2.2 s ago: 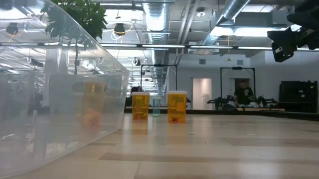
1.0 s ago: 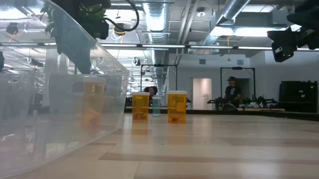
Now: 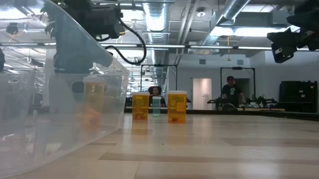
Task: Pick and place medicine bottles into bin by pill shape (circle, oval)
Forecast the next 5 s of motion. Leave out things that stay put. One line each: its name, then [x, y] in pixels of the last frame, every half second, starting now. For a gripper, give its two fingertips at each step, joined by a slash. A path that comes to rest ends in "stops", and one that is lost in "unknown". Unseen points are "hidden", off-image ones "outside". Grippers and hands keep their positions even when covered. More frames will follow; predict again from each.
left gripper: [74, 98]/[81, 98] [75, 98]/[80, 98] [75, 98]/[80, 98] [81, 91]/[85, 91] [90, 81]/[94, 81] outside outside outside outside outside outside

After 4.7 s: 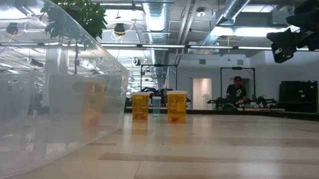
left gripper: outside outside [20, 15]/[24, 13] [22, 25]/[27, 23] [24, 32]/[30, 30] [25, 27]/[31, 26] [26, 22]/[32, 21] [26, 18]/[33, 17] outside [140, 30]/[145, 27] [156, 51]/[160, 49]

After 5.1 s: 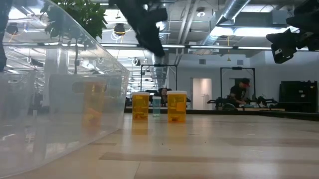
small teal pill bottle: [157, 106] [157, 106] [157, 106] [157, 106] [157, 106] [157, 106] [157, 106] [157, 106] [157, 106] [157, 102] [164, 55]
left gripper: [160, 57]/[164, 55] [160, 77]/[164, 75] [151, 68]/[154, 67] [149, 72]/[151, 71] [151, 85]/[153, 84] [154, 97]/[155, 96] [155, 100]/[157, 99] [156, 99]/[158, 99] [156, 100]/[157, 99] [157, 95]/[159, 93] [160, 46]/[163, 45]

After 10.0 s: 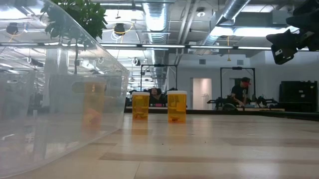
left gripper: outside outside outside outside outside outside outside [133, 39]/[137, 38] [148, 42]/[147, 46] [149, 80]/[150, 79] [140, 97]/[143, 95]

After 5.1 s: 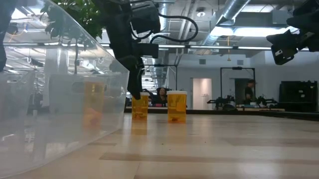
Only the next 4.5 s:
orange pill bottle with white cap: [140, 106] [140, 106] [144, 99] [135, 52] [79, 18] [60, 32] [51, 58] [43, 84] [42, 97] [42, 101]
left gripper: [138, 99]/[141, 97] [139, 99]/[142, 97] [144, 91]/[146, 90] [132, 39]/[136, 39] outside outside outside [32, 72]/[49, 73] [31, 71]/[51, 74] [69, 51]/[82, 54]

